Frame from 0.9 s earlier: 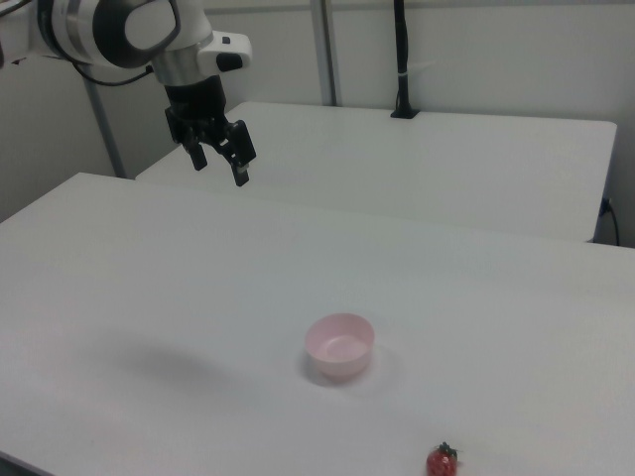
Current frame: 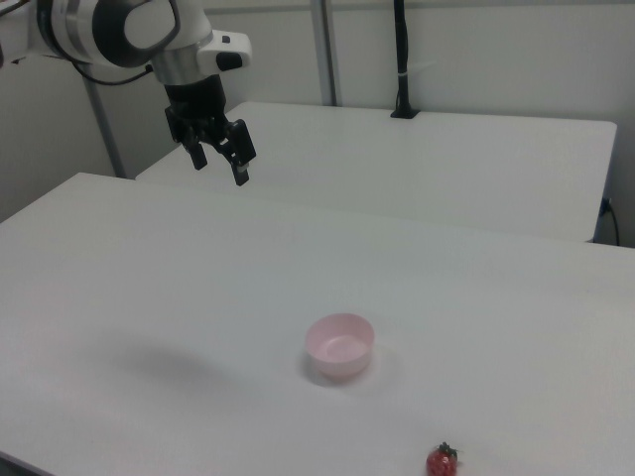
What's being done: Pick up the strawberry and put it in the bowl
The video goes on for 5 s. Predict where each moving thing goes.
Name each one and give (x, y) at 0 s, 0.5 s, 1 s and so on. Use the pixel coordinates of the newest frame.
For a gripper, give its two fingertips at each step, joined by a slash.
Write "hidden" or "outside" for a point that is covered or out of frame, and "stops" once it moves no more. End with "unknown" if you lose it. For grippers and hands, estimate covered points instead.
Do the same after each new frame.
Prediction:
red strawberry: (443, 462) (443, 462) (443, 462) (443, 462) (443, 462) (438, 463) (423, 455) (390, 396) (357, 338) (349, 332) (350, 347)
gripper: (242, 182)/(204, 168) (239, 201)/(189, 197) (328, 254)/(270, 252) (446, 401)/(379, 400) (466, 466)/(401, 458) outside/(409, 473) (442, 474)/(416, 468) (392, 348)/(370, 340) (361, 327)/(341, 319) (371, 336)/(333, 320) (330, 264)/(285, 240)

